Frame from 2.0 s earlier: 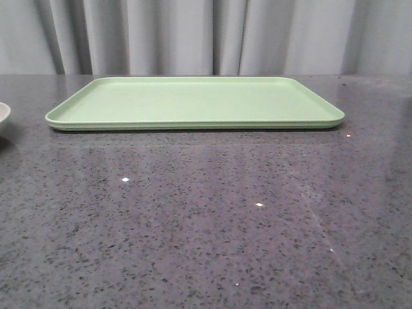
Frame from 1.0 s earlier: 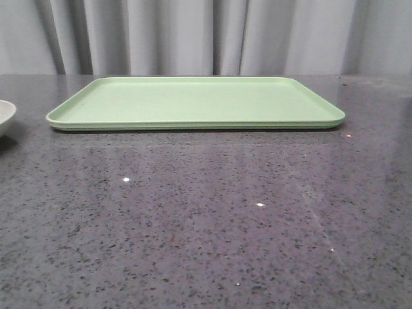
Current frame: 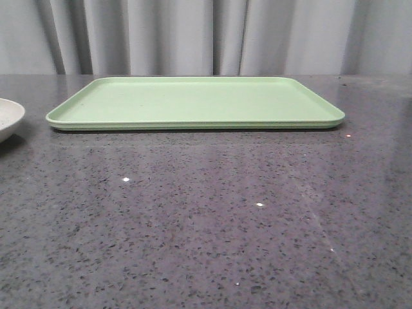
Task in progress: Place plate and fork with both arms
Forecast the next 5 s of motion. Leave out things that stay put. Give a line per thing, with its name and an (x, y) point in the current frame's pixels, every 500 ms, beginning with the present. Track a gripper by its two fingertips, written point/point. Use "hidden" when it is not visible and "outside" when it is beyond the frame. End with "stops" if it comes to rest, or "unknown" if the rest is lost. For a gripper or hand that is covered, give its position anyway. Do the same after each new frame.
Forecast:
pale pink plate: (10, 118) (20, 93) (31, 67) (68, 55) (124, 51) (171, 51) (182, 67) (189, 81) (190, 88) (192, 96) (192, 97)
yellow fork: hidden hidden (28, 54) (69, 51) (138, 46) (194, 46) (202, 64) (207, 79) (209, 86) (211, 93) (212, 94)
light blue spoon: hidden hidden (6, 50) (46, 49) (111, 46) (166, 48) (176, 64) (182, 78) (184, 85) (186, 92) (186, 93)
robot's left gripper: outside outside outside outside (42, 36)/(44, 34) (121, 67)/(122, 66) (136, 78)/(137, 77) (135, 89)/(136, 88) (134, 96)/(135, 95) (140, 107)/(141, 106) (140, 108)/(142, 107)

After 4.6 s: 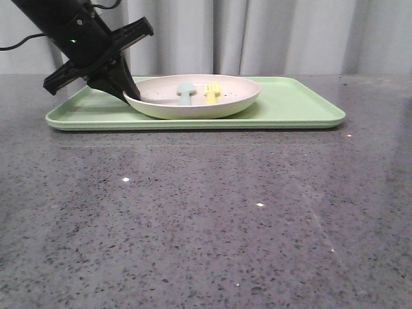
robot's left gripper: (140, 108)/(141, 107) (138, 109)/(143, 106) (132, 112)/(158, 96) (78, 84)/(108, 71) outside/(14, 32) outside outside outside outside outside outside
robot's right gripper: outside outside outside outside outside outside outside outside (391, 8)/outside (245, 54)/(282, 62) (215, 78)/(252, 81)

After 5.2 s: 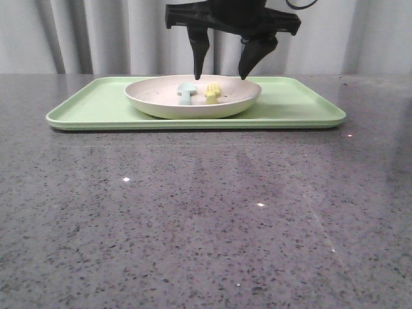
yellow fork: (212, 94) (212, 94) (212, 94) (213, 94) (214, 94) (215, 88) (240, 58) (279, 55) (286, 84) (286, 94) (283, 102)
robot's right gripper: (215, 87)/(252, 90) (213, 112)/(249, 113) (212, 117)/(248, 117) (214, 119)/(243, 119) (224, 119)/(230, 119) (226, 113)/(232, 113) (244, 75)/(250, 75) (288, 71)/(294, 71) (297, 109)/(302, 109) (297, 115)/(302, 115) (290, 115)/(310, 116)

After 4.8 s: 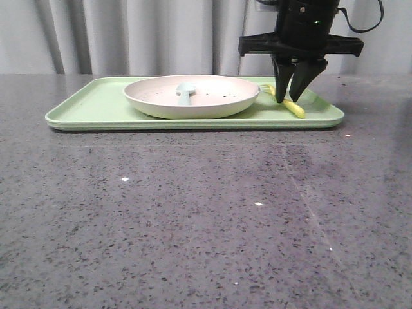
robot's right gripper: (294, 115)/(307, 115) (292, 113)/(313, 113) (334, 57)/(358, 55) outside outside outside outside stops

